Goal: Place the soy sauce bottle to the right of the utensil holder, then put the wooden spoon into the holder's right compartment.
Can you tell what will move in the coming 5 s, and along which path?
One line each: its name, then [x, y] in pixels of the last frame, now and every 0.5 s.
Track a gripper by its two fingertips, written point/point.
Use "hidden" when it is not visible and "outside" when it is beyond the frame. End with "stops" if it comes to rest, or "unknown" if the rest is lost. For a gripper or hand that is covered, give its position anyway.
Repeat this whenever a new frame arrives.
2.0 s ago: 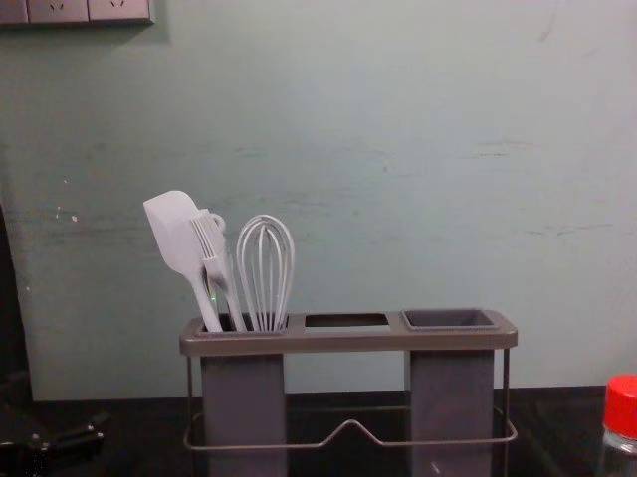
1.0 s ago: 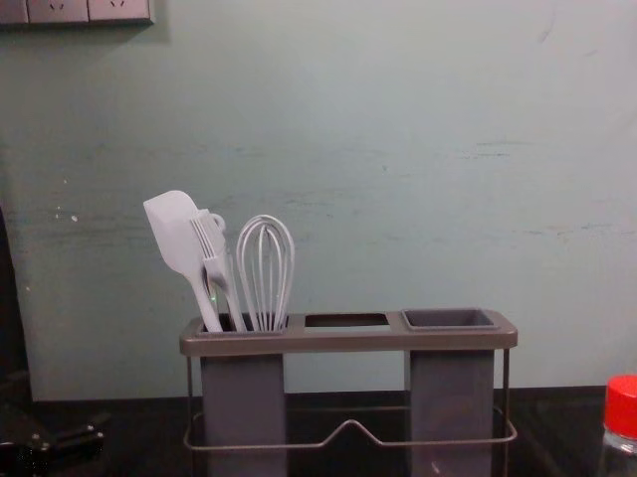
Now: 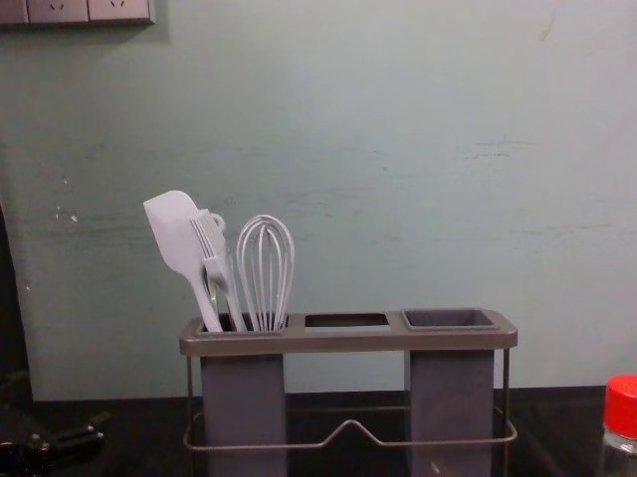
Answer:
robot's right gripper: [616, 424]/outside [632, 422]/outside outside outside outside [574, 426]/[635, 375] [556, 423]/[619, 374] [568, 426]/[631, 377] [573, 423]/[624, 383] [588, 413]/[611, 394] [597, 405]/[620, 386]

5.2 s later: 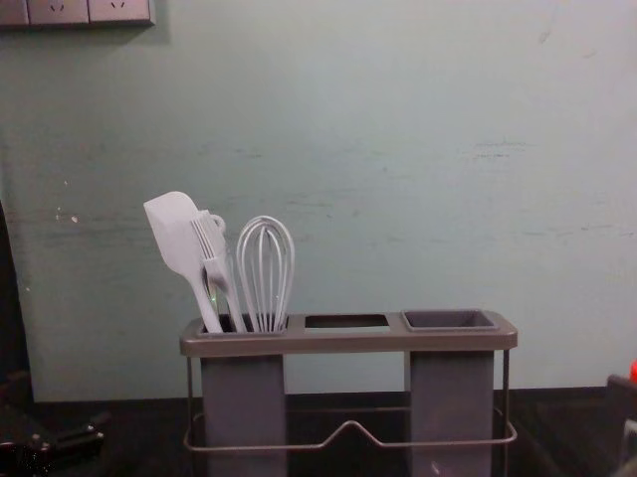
soy sauce bottle with red cap: [631, 437] [627, 417] [613, 400] [587, 397] [568, 394] [560, 395] [557, 395] [553, 395] stops
robot's right gripper: [615, 391]/outside [624, 332]/outside [595, 319]/[618, 306] [554, 316]/[576, 304] [538, 312]/[559, 301] [535, 311]/[557, 302] [532, 315]/[554, 306] [535, 306]/[558, 298] [528, 311]/[564, 299] [551, 278]/[611, 257] [548, 302]/[613, 269]

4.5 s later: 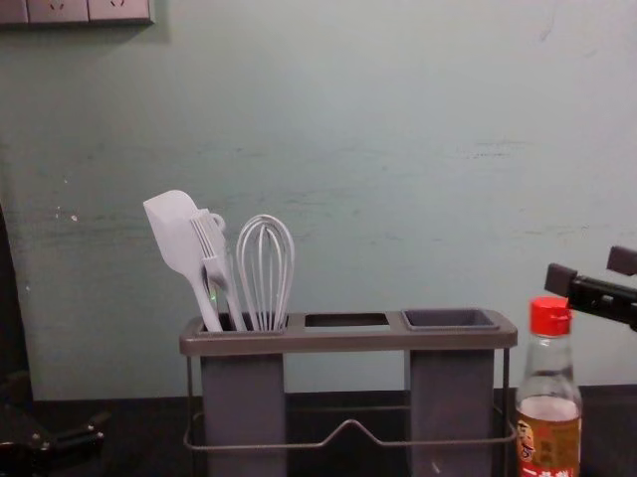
robot's right gripper: [551, 278]/[611, 257] [548, 302]/[613, 269] [487, 403]/[558, 353] outside/[510, 422] [436, 475]/[511, 419] outside/[508, 428] outside outside outside outside outside

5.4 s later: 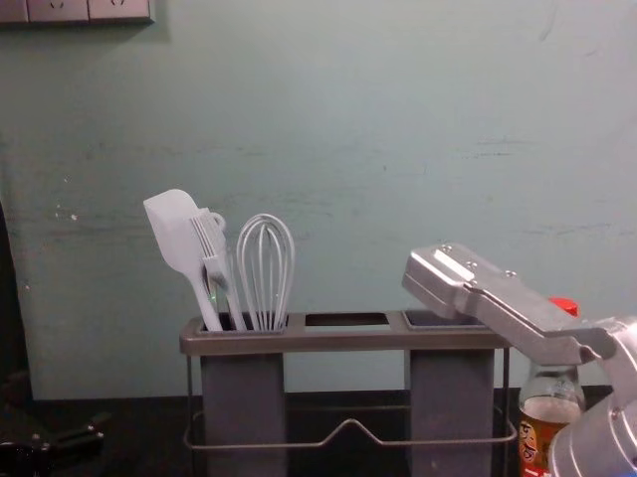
wooden spoon: hidden hidden hidden hidden hidden hidden [470, 445] [516, 348] [519, 344] [519, 327] [509, 257]
robot's right gripper: outside outside outside outside outside outside outside/[486, 428] [437, 311]/[514, 258] [440, 305]/[518, 254] [439, 305]/[517, 253] [425, 177]/[502, 130]

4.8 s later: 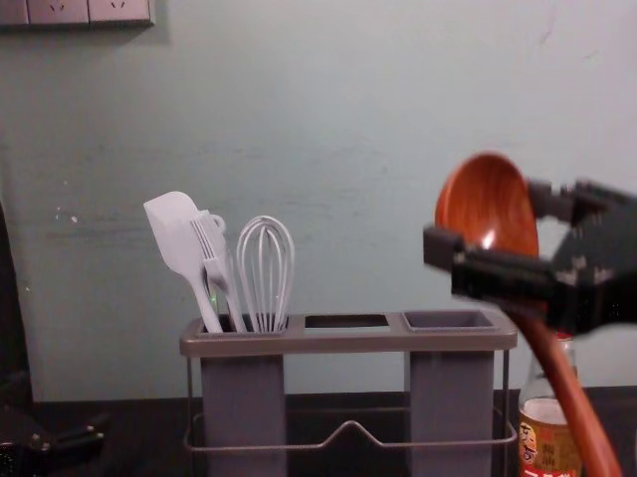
wooden spoon: [521, 304] [491, 187] [453, 156] [423, 140] [422, 182] [421, 224] [426, 262] [432, 282] [427, 299] [420, 313] [418, 316]
robot's right gripper: [433, 241]/[511, 192] [404, 109]/[476, 68] [369, 64]/[435, 26] [356, 71]/[421, 35] [353, 107]/[417, 75] [363, 163]/[427, 133] [371, 206]/[433, 176] [385, 224]/[448, 195] [385, 226]/[448, 198] [387, 202]/[464, 171] [478, 104]/[563, 78]

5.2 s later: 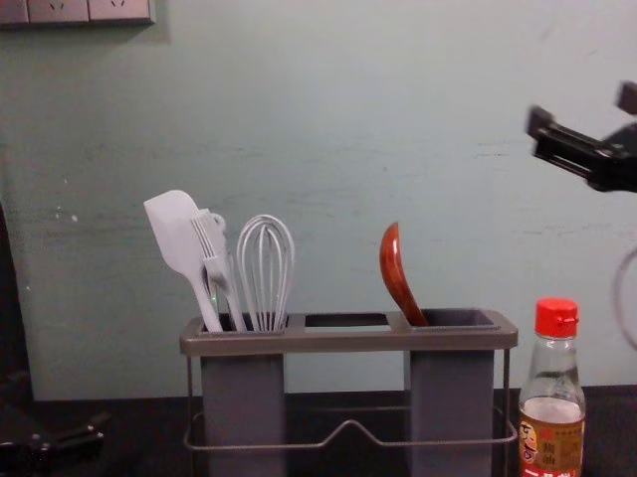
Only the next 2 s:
robot's right gripper: [536, 121]/[626, 94] [580, 230]/outside [606, 342]/outside [598, 348]/outside [598, 346]/outside

